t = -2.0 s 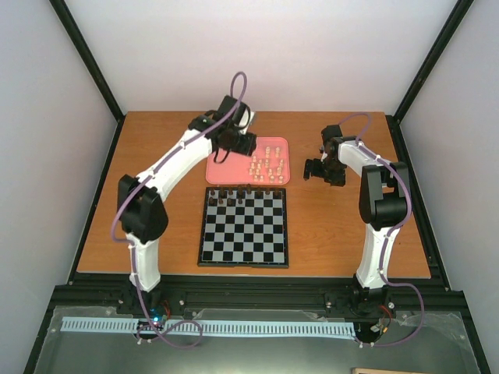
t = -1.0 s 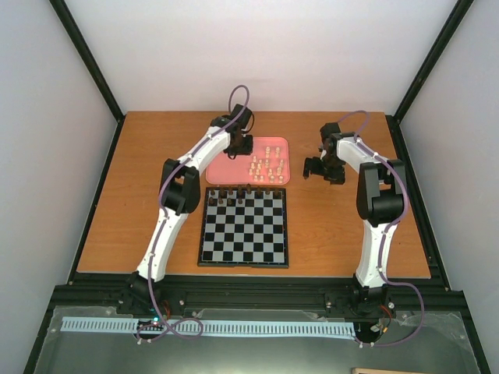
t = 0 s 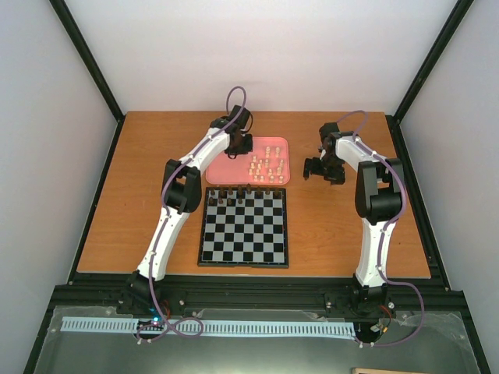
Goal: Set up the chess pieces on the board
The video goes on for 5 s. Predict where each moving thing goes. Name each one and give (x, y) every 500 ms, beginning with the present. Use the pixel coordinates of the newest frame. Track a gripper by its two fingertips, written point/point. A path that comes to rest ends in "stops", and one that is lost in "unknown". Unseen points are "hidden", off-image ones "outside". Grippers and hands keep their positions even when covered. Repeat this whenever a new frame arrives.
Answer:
robot's left gripper: (243, 152)/(245, 151) (241, 152)/(243, 152) (235, 146)/(237, 146) (251, 186)/(253, 187) (248, 194)/(250, 195) (249, 200)/(251, 201) stops

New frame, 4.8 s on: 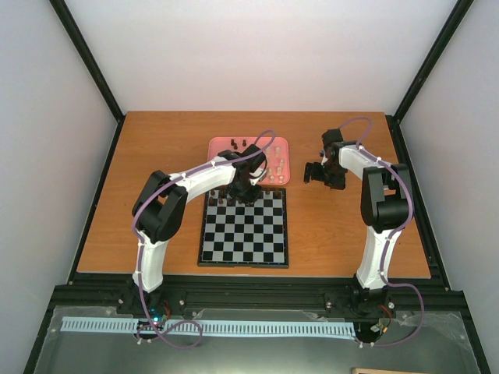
robot's left gripper: (248, 202)/(252, 204) (248, 202)/(253, 204) (252, 191)/(259, 194) (236, 152)/(251, 153) (231, 146)/(239, 146) (230, 144)/(237, 143) (232, 148)/(239, 147) (233, 145)/(238, 144) (234, 144)/(236, 144) (233, 145)/(235, 145) (240, 143)/(241, 143)
robot's right gripper: (306, 181)/(330, 187) (306, 181)/(330, 187) (306, 181)/(330, 187) (306, 164)/(331, 170) (307, 154)/(332, 160) (307, 157)/(332, 163) (307, 158)/(333, 164) (307, 162)/(333, 167) (307, 162)/(333, 167) (307, 162)/(332, 167) (305, 176)/(330, 181)

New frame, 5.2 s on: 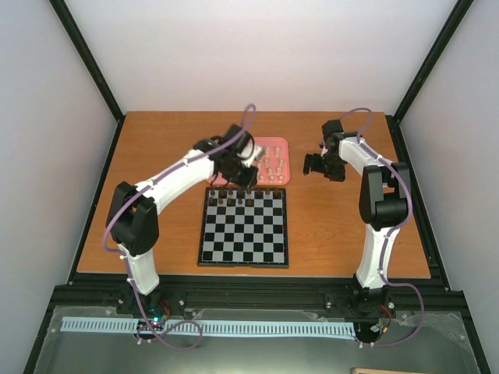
robot's left gripper: (253, 182)/(255, 183) (259, 198)/(261, 199) (261, 200)/(262, 200) (261, 202)/(262, 202) (261, 202)/(262, 203) (260, 201)/(262, 202) (259, 200)/(263, 203) (260, 195)/(266, 198) (246, 144)/(257, 146) (228, 137)/(238, 136) (225, 143)/(235, 141)
robot's right gripper: (305, 173)/(330, 179) (306, 177)/(331, 183) (306, 176)/(331, 182) (306, 176)/(331, 183) (306, 176)/(331, 183) (306, 176)/(331, 183) (306, 176)/(331, 182) (307, 171)/(332, 177) (308, 149)/(334, 156) (310, 142)/(336, 148) (310, 149)/(336, 155)

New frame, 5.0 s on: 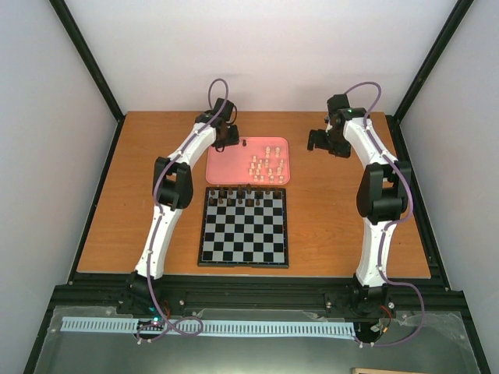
robot's left gripper: (225, 143)/(234, 141) (228, 141)/(235, 139) (230, 139)/(232, 139) (227, 137)/(229, 136) (259, 163)/(262, 163) (265, 192)/(267, 193) (269, 196)/(271, 197) (269, 200)/(271, 201) stops
robot's right gripper: (310, 149)/(336, 155) (310, 154)/(335, 160) (309, 155)/(334, 161) (307, 157)/(332, 163) (307, 162)/(332, 168) (307, 164)/(332, 171) stops

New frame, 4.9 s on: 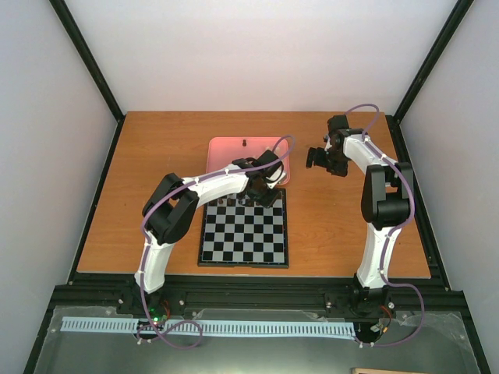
robot's left gripper: (268, 201)/(273, 204) (268, 190)/(276, 195) (251, 129)/(268, 132) (237, 139)/(249, 138) (237, 140)/(246, 139) (240, 140)/(246, 140) (243, 141)/(245, 141) (236, 131)/(238, 131) (269, 166)/(270, 166) (274, 194)/(276, 195) (282, 198)/(284, 199)

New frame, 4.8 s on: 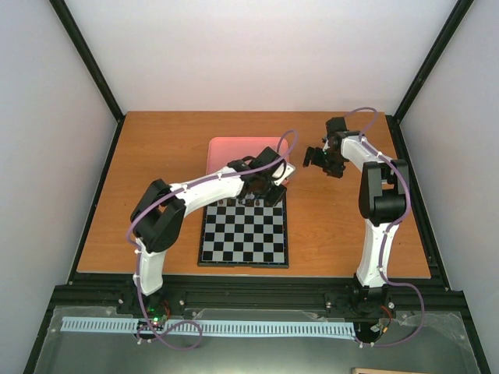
robot's left gripper: (281, 197)/(283, 198) (284, 199)/(285, 200) (282, 199)/(284, 200) (281, 200)/(282, 201) (281, 200)/(283, 201) (278, 201)/(283, 204) (277, 199)/(283, 204) (276, 188)/(285, 195) (259, 200)/(259, 200) (261, 204)/(261, 204) (265, 202)/(265, 202)

